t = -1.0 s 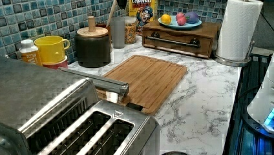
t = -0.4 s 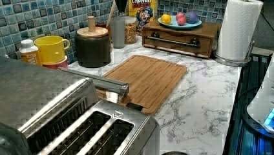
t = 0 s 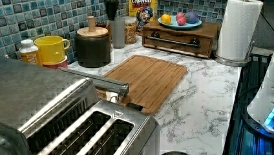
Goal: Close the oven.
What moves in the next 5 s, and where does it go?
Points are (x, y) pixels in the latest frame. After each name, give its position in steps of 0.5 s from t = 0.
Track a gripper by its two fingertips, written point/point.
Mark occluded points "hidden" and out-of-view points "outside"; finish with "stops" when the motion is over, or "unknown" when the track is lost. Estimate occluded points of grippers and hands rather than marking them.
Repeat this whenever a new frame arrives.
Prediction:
robot gripper: (113, 21)/(110, 20) (109, 39)/(106, 38) (107, 54)/(104, 53) (98, 57)/(95, 55) (98, 57)/(96, 56) (107, 79)/(104, 77) (104, 85)/(101, 84) (102, 87)/(99, 86) (101, 86)/(98, 85) (101, 84)/(98, 83) (101, 79)/(98, 77)

